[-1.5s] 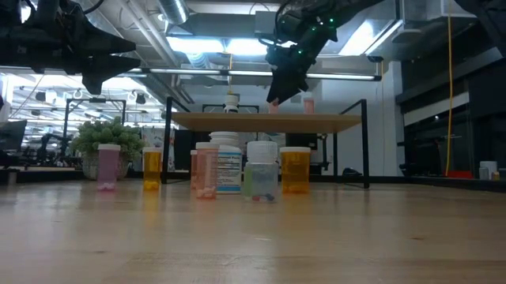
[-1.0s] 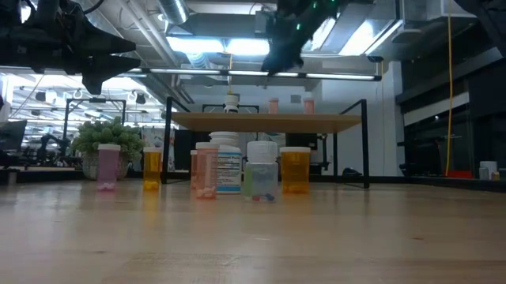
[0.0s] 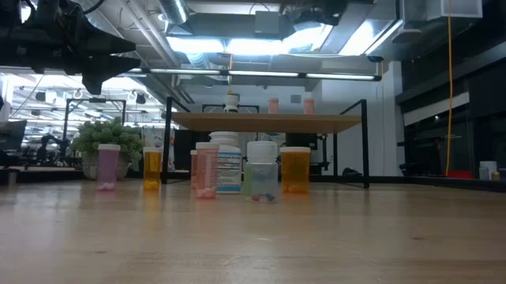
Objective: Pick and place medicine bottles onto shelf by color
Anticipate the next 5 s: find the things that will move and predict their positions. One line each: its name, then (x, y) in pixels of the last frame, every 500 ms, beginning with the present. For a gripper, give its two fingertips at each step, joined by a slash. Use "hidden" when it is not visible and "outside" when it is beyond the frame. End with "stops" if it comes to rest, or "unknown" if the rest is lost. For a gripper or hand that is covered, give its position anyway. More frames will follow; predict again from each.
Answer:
white bottle with blue label: (225, 163) (225, 163) (225, 163) (225, 165) (226, 172) (226, 178) stops
robot's right gripper: outside/(330, 15) (312, 42)/(302, 61) (263, 88)/(264, 98) (226, 84)/(228, 93) (214, 124)/(218, 129) (222, 133)/(226, 135) (234, 119)/(237, 120) (275, 121)/(277, 123) (265, 115)/(266, 117) (272, 134)/(273, 132) (290, 119)/(289, 119)

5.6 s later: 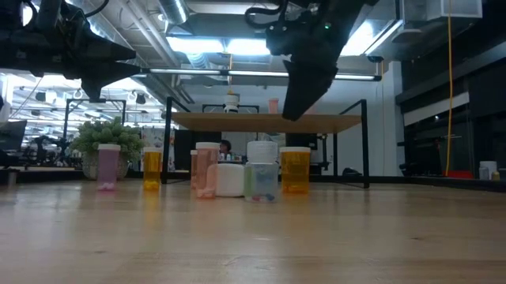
wide amber pill bottle: (295, 170) (295, 170) (295, 170) (295, 170) (294, 170) (292, 170) (291, 170) (290, 168) (283, 159) (273, 134) (261, 105)
robot's right gripper: (286, 118)/(293, 120) (286, 137)/(295, 137) (285, 149)/(295, 148) (291, 151)/(296, 148) (304, 168)/(305, 163) (284, 161)/(287, 158) (284, 161)/(286, 159) (284, 161)/(286, 159) (278, 153)/(280, 152) (251, 86)/(250, 88) (243, 40)/(246, 45)

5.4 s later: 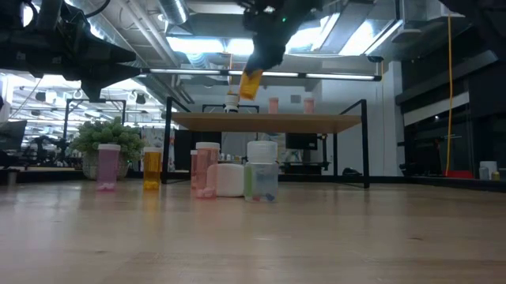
wide amber pill bottle: (251, 82) (256, 89) (261, 97) (265, 103) stops
robot's left gripper: (140, 70)/(136, 57) (140, 71)/(136, 58) (139, 72)/(136, 60) (139, 72)/(136, 60) (139, 72)/(136, 59) (138, 73)/(132, 56) (143, 51)/(138, 35) (141, 56)/(135, 41) (107, 94)/(101, 81) (105, 128)/(98, 124) (110, 138)/(104, 136)
robot's right gripper: (246, 74)/(249, 79) (252, 88)/(255, 92) (259, 91)/(261, 95) (261, 94)/(265, 97) (250, 63)/(254, 70) (293, 20)/(286, 44) outside/(301, 11) outside (337, 47)/(325, 76) (338, 58)/(327, 86) (339, 58)/(327, 86)

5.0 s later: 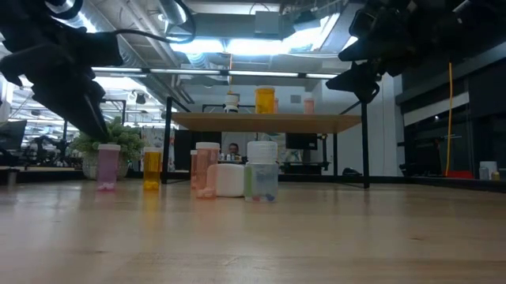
purple pill bottle: (108, 167) (108, 167) (108, 167) (108, 167) (109, 167) (113, 163) (145, 125) (196, 72) (201, 95) (200, 100) (200, 103)
robot's left gripper: (110, 138)/(104, 136) (115, 136)/(110, 134) (115, 136)/(110, 135) (112, 149)/(107, 149) (119, 158)/(115, 160) (120, 160)/(120, 161) (149, 115)/(150, 113) (202, 59)/(207, 58) (200, 93)/(206, 91) (201, 100)/(207, 98) (201, 100)/(206, 99)
robot's right gripper: (339, 58)/(327, 86) (339, 59)/(326, 86) (339, 58)/(326, 86) (339, 58)/(327, 86) (339, 59)/(328, 87) (339, 60)/(328, 88) (341, 64)/(330, 92) stops

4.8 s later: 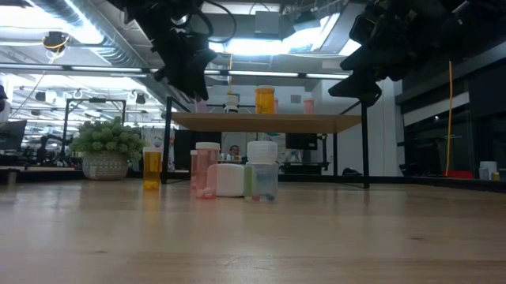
robot's left gripper: (201, 100)/(206, 100) (199, 101)/(207, 99) (198, 100)/(207, 98) (197, 79)/(206, 76) (153, 83)/(156, 76) (147, 100)/(146, 96) (118, 116)/(114, 115) (138, 129)/(137, 125) (157, 144)/(158, 142) (155, 150)/(156, 149) (157, 157)/(159, 156)
robot's right gripper: (340, 68)/(329, 94) (341, 68)/(329, 94) (342, 67)/(330, 93) (343, 69)/(331, 95) (343, 68)/(332, 96) (341, 68)/(333, 97) (331, 67)/(328, 96) (328, 61)/(325, 92) stops

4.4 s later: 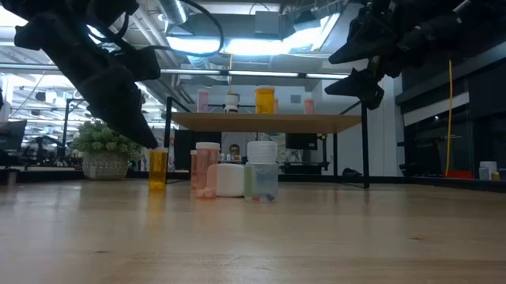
slim amber pill bottle: (158, 169) (158, 169) (158, 169) (158, 169) (158, 169) (158, 169) (162, 162) (172, 145) (195, 115) (221, 81) (226, 92)
robot's left gripper: (156, 147)/(157, 145) (157, 157)/(159, 157) (163, 153)/(165, 152) (160, 162)/(163, 162) (161, 162)/(163, 163) (160, 163)/(164, 162) (161, 163)/(163, 163) (173, 144)/(175, 142) (207, 93)/(210, 92) (219, 79)/(224, 77) (234, 87)/(239, 86)
robot's right gripper: (329, 62)/(325, 92) (329, 63)/(325, 92) (329, 63)/(325, 92) (330, 63)/(326, 92) (330, 62)/(326, 92) (330, 62)/(326, 92) (330, 62)/(326, 92) (333, 69)/(329, 98) (333, 69)/(329, 98) (334, 70)/(328, 97) (337, 68)/(330, 96)

